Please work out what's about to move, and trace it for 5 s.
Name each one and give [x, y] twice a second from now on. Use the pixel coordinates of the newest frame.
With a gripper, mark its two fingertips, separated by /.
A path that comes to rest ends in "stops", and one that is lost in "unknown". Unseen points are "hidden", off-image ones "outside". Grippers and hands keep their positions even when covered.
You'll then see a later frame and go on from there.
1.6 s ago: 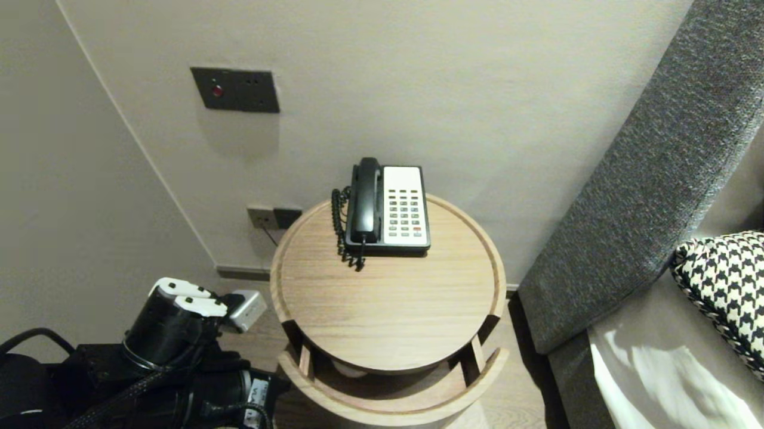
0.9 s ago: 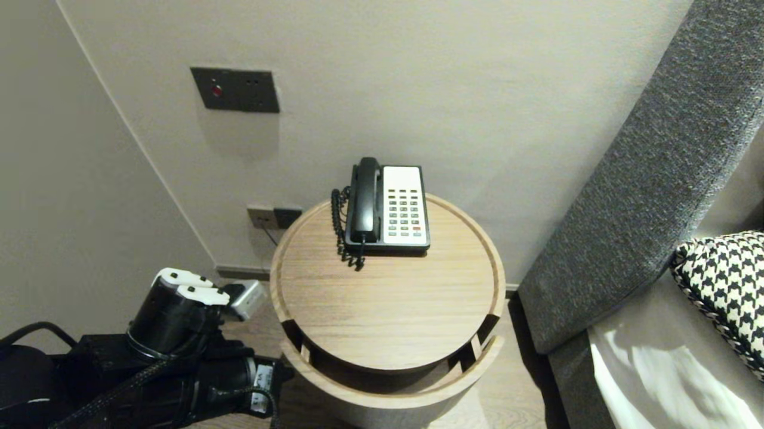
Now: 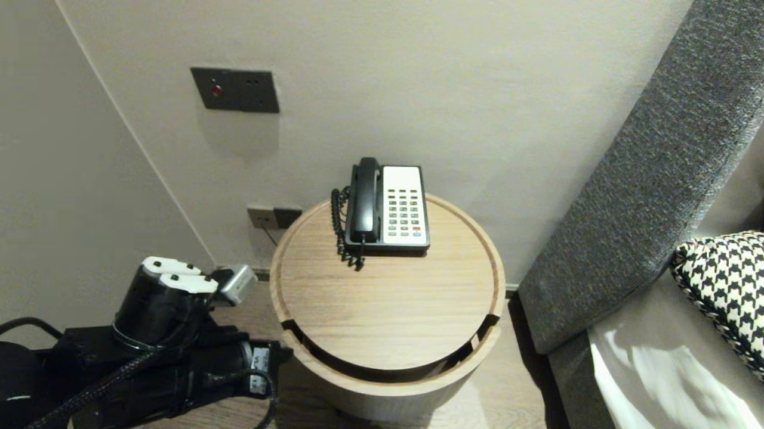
robot's left gripper: [292, 354]/[293, 355] [288, 393]/[289, 393] [300, 387]/[301, 387] [310, 375]/[311, 376] [311, 361]/[312, 361] [301, 381]/[302, 382] [253, 389]/[254, 389] [175, 339]/[176, 339] [58, 387]/[60, 387] outside outside

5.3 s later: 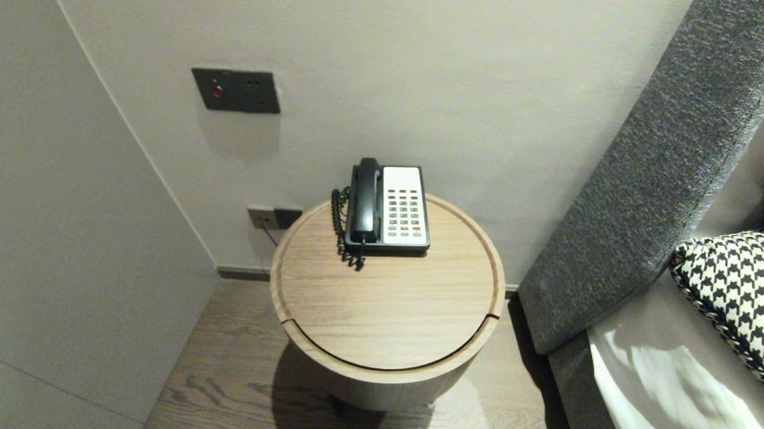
robot's right gripper: outside outside outside outside outside outside outside outside outside outside [554, 246]/[555, 247]

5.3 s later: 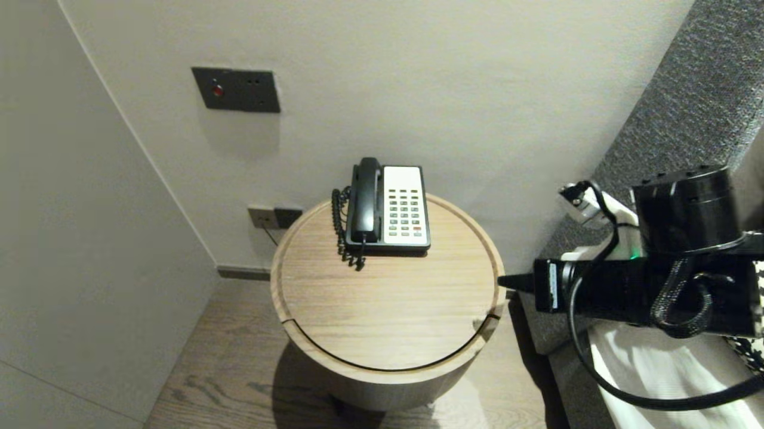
round wooden nightstand drawer: [388, 327] [388, 327] [388, 327] [388, 327] [390, 347] [392, 370] [393, 396] [394, 413] [395, 424] stops
small white bowl: hidden hidden hidden hidden hidden [354, 364] [355, 389] [355, 407] [355, 423] stops
robot's right gripper: [500, 278]/[501, 278] [477, 305]/[478, 305] [469, 307]/[470, 307] [473, 322]/[474, 322] [481, 345]/[482, 345] [490, 365]/[492, 364] [493, 397]/[494, 396] [500, 428]/[501, 427] outside outside outside

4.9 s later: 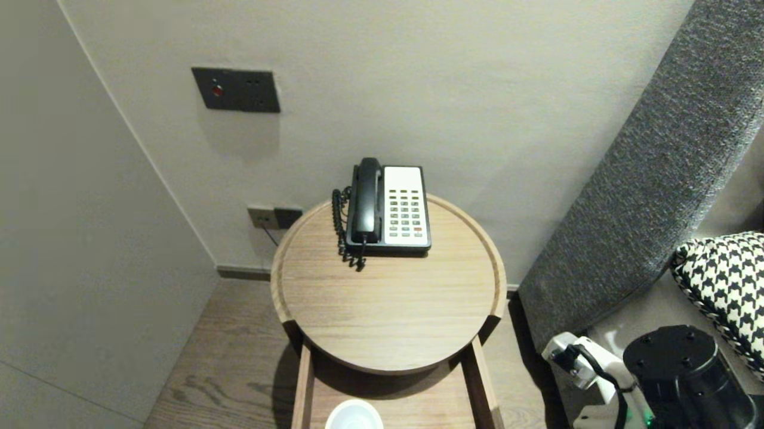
robot's right gripper: outside [491, 382]/[493, 381] [514, 385]/[516, 384] [540, 394]/[542, 393] [533, 403]/[535, 402] [529, 411]/[531, 410] [528, 405]/[530, 404] [504, 384]/[506, 383] [448, 403]/[450, 402] [403, 412]/[406, 411] outside/[414, 417]

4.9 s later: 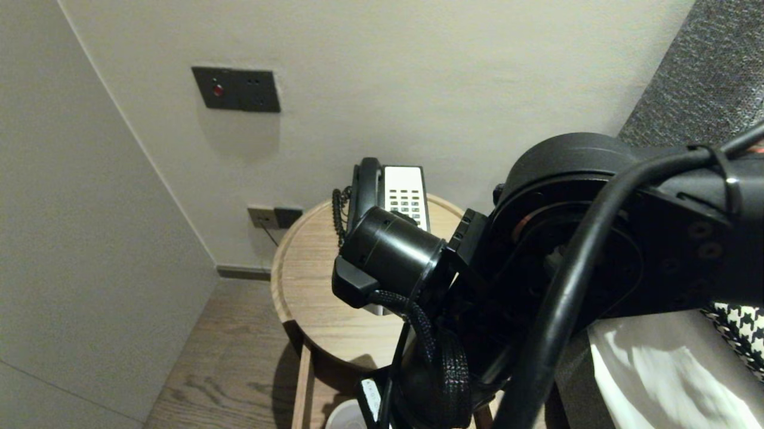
robot's right gripper: outside/[410, 418] outside/[412, 423] outside/[409, 423] outside/[396, 424] outside/[392, 428] outside/[392, 425] outside/[388, 421] outside/[388, 421] outside/[390, 420] outside/[391, 419] outside/[394, 411]

